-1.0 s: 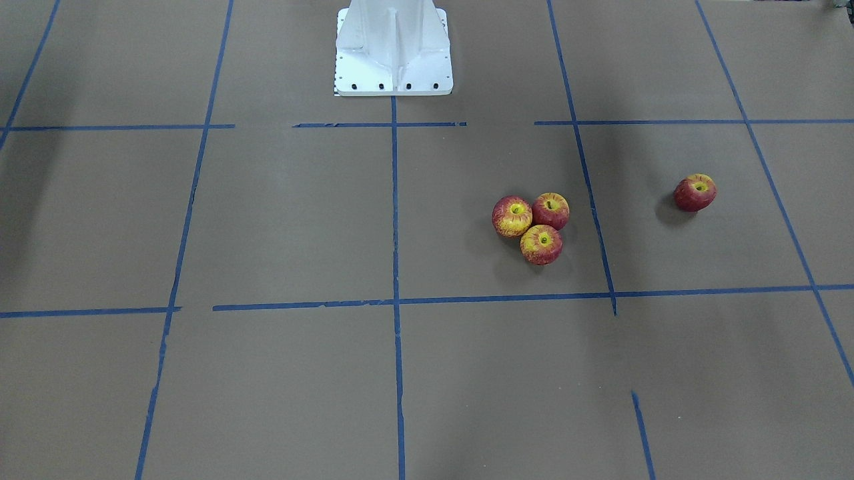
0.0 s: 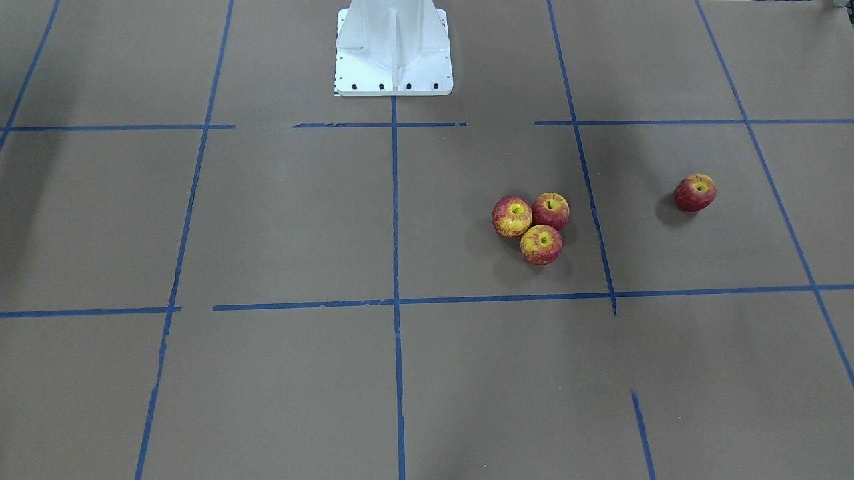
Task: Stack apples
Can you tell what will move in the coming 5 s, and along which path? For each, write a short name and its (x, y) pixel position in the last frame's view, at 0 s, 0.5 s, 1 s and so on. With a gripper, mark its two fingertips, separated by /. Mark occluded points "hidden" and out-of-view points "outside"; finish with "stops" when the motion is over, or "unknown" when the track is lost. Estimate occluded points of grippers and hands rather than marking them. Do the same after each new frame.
red apple: (694, 192) (694, 192) (694, 192) (694, 192) (694, 192) (694, 192) (681, 192) (657, 192) (618, 197) (576, 204) (545, 209)
robot's left gripper: outside (818, 200)/(772, 196) (762, 194)/(718, 195) (729, 186)/(687, 188) (716, 186)/(674, 187) (705, 189)/(665, 189) (696, 191)/(665, 191) (654, 194)/(620, 192) (573, 199)/(537, 198) (554, 202)/(519, 200) (555, 209)/(519, 208)

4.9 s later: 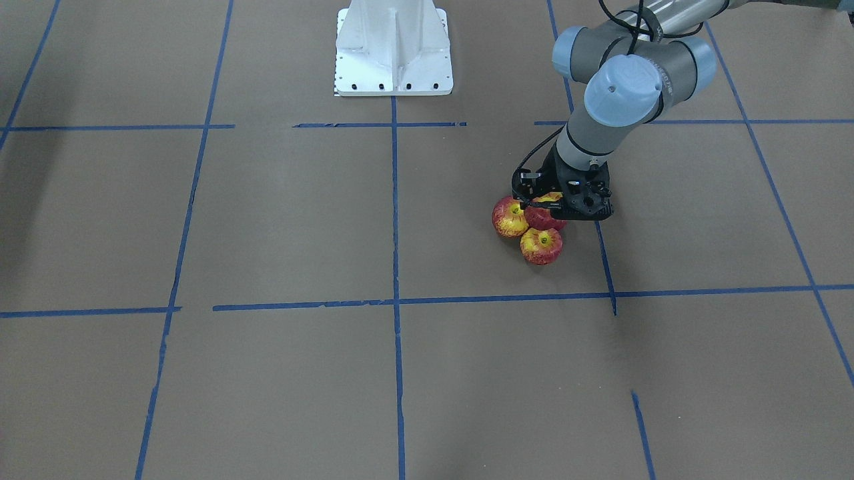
robot's left gripper: (556, 208)/(520, 207) (554, 210)/(519, 209) (554, 210)/(518, 209) (562, 205)/(516, 203) (619, 194)/(567, 191) (772, 193)/(716, 184) outside outside outside outside outside

